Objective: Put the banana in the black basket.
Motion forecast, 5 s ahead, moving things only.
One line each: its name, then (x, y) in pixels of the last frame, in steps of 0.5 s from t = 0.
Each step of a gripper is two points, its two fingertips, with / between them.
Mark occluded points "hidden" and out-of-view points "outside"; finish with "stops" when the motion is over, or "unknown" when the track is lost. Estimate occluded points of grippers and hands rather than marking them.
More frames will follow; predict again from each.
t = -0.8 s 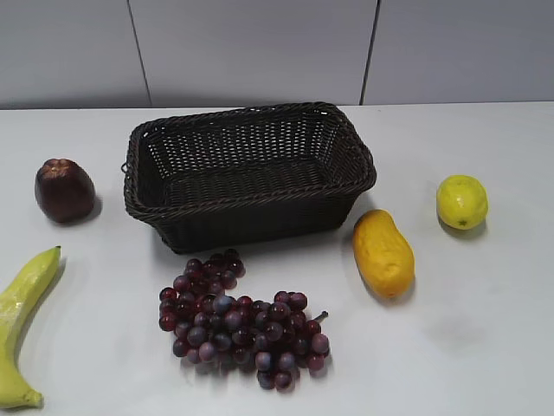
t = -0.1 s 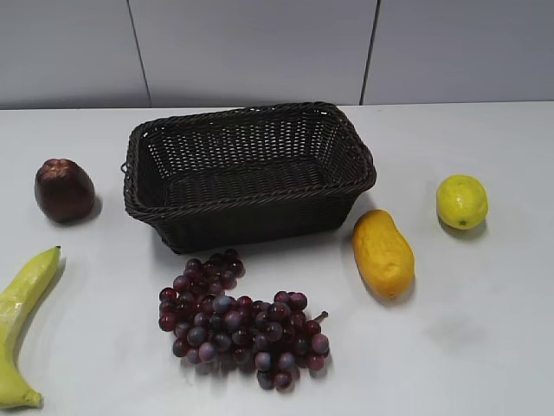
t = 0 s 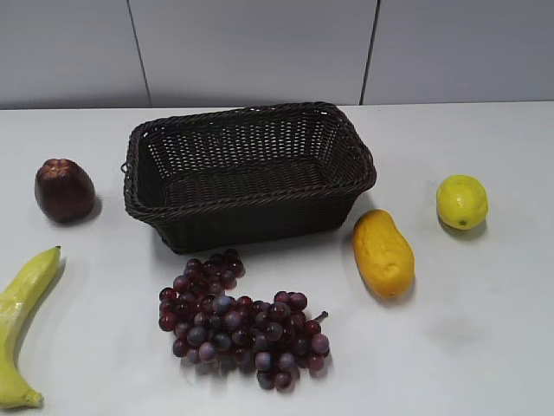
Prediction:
yellow banana: (14, 326) (14, 326) (14, 326) (14, 326) (15, 328) (15, 326) (16, 252) (72, 110) (154, 82) (201, 135) (220, 166)
robot's left gripper: outside outside outside outside/(19, 315) outside/(32, 324) outside/(23, 329) outside/(10, 295) (19, 66)/(57, 64) (165, 38)/(197, 35) (202, 100)/(231, 100) (197, 102)/(244, 102)

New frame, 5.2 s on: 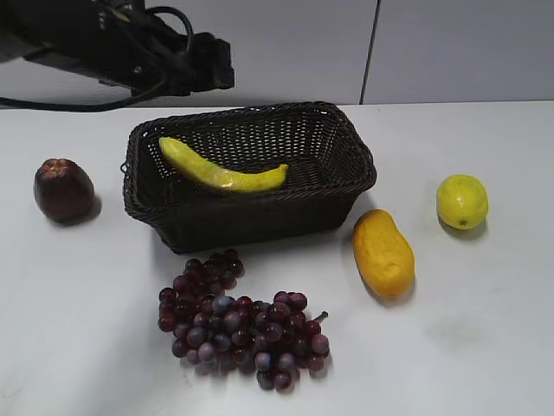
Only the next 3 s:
yellow banana: (222, 173) (228, 184) stops
robot's left gripper: (193, 89)/(241, 90) (120, 115)/(169, 128) outside outside outside outside outside

